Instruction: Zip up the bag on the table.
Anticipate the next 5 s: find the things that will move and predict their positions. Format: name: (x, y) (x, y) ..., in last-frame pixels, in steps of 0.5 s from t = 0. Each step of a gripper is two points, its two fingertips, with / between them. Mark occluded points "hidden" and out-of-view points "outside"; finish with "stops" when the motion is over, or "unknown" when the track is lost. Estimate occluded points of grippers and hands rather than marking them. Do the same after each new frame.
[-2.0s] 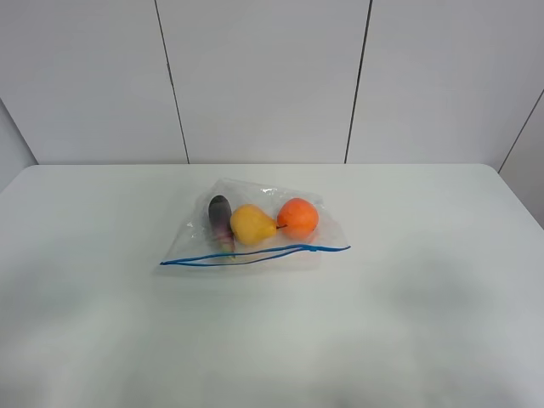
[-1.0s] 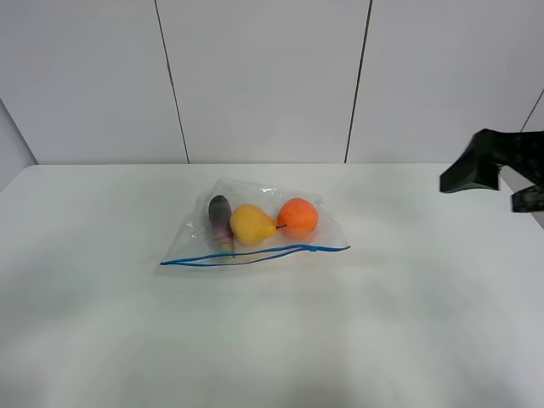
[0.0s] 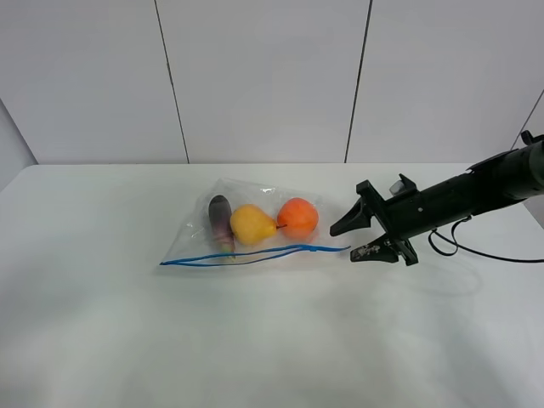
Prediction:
clear zip bag with blue zipper: (253, 226) (253, 226) (253, 226) (253, 226) (253, 226) (252, 226) (250, 224) (247, 221) (244, 219) stops
right gripper: (331, 232)/(350, 258) (337, 243)/(346, 254) (336, 244)/(344, 254) (335, 245)/(343, 254) (333, 243)/(341, 252) (334, 243)/(337, 249) (329, 236)/(331, 243) (324, 225)/(326, 232) (321, 215)/(322, 222) (320, 209)/(321, 216) (320, 209)/(321, 216)

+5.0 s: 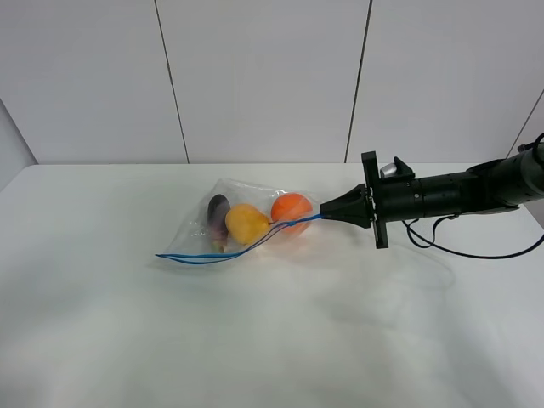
clear zip bag with blue zipper: (242, 219) (242, 219) (242, 219) (242, 219) (242, 219) (242, 219) (242, 219) (242, 218) (243, 216) (244, 208) (246, 200)
yellow pear: (246, 224) (246, 224) (246, 224) (246, 224) (246, 224) (246, 224) (246, 224) (247, 222) (248, 219) (250, 205) (252, 190)
orange fruit: (292, 213) (292, 213) (292, 213) (292, 213) (292, 213) (292, 213) (292, 213) (293, 213) (293, 212) (295, 207) (296, 202)
left gripper: outside outside outside (160, 197)/(133, 150) (290, 233)/(258, 181) (303, 246)/(276, 195) (294, 229)/(286, 216) (292, 222)/(288, 216) (286, 216)/(283, 213) (260, 199)/(258, 196) (235, 181)/(232, 178)

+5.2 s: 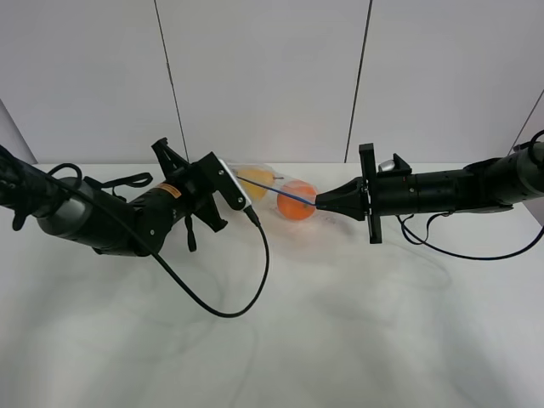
yellow pear: (253, 184) (257, 192) (261, 195) (260, 195) (261, 196) stops
left gripper: (224, 174)/(222, 171) (199, 165)/(196, 161) (186, 160)/(183, 157) (179, 167)/(164, 146) (170, 181)/(127, 129) (145, 168)/(124, 135) (136, 164)/(109, 154) (132, 193)/(81, 195) (115, 222)/(57, 229) (70, 259)/(23, 266) (31, 292)/(0, 298)

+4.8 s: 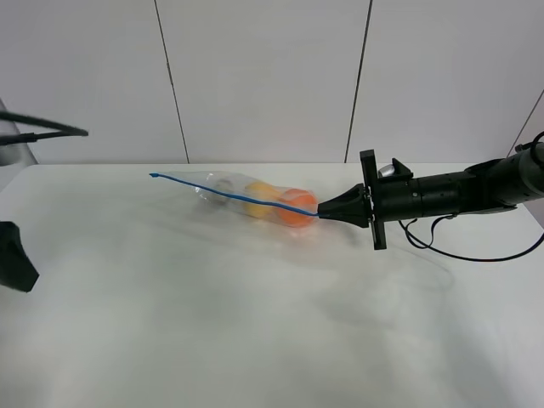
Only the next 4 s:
clear zip bag with blue zipper: (243, 199) (243, 199) (243, 199) (243, 202) (244, 211) (248, 230) (250, 237) stops
purple eggplant: (219, 191) (219, 191) (219, 192) (219, 193) (218, 200) (217, 215) (217, 220) stops
right gripper: (318, 208)/(319, 215) (318, 208)/(319, 215) (318, 208)/(319, 215) (317, 208)/(320, 218) (314, 204)/(325, 234) (368, 200)/(408, 214) (420, 195)/(479, 196) (474, 248)/(518, 249) (523, 313)/(542, 319)

